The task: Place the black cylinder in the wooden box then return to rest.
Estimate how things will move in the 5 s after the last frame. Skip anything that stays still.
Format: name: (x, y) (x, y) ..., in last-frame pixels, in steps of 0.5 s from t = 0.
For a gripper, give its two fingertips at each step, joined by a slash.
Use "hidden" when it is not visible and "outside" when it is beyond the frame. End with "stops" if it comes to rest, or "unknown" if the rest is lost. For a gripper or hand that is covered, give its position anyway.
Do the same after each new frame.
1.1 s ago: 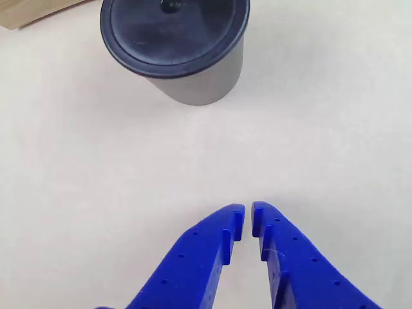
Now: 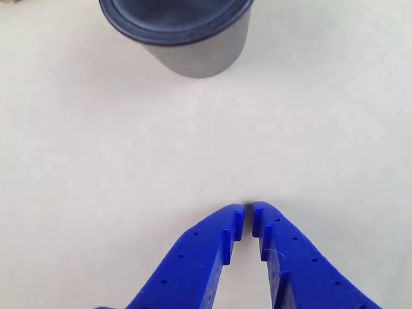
black cylinder: (182, 21) (198, 100) (192, 180) (178, 218) (185, 230) (198, 229) stops
blue gripper: (239, 207)/(257, 205) (172, 203)/(257, 205) (113, 201)/(257, 205) (98, 202)/(257, 205) (113, 201)/(258, 205) (135, 200)/(259, 205) stops

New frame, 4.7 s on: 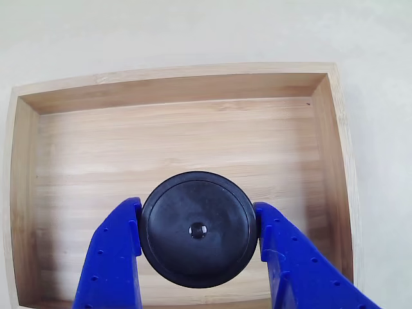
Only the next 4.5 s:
black cylinder: (198, 229) (198, 229) (192, 230) (184, 225) (187, 189) (193, 127) (195, 43) hidden hidden hidden
blue gripper: (135, 200)/(259, 205) (135, 200)/(259, 205) (106, 201)/(257, 205) (98, 202)/(257, 205) (158, 205)/(257, 205) (235, 207)/(257, 205) (239, 207)/(257, 205) stops

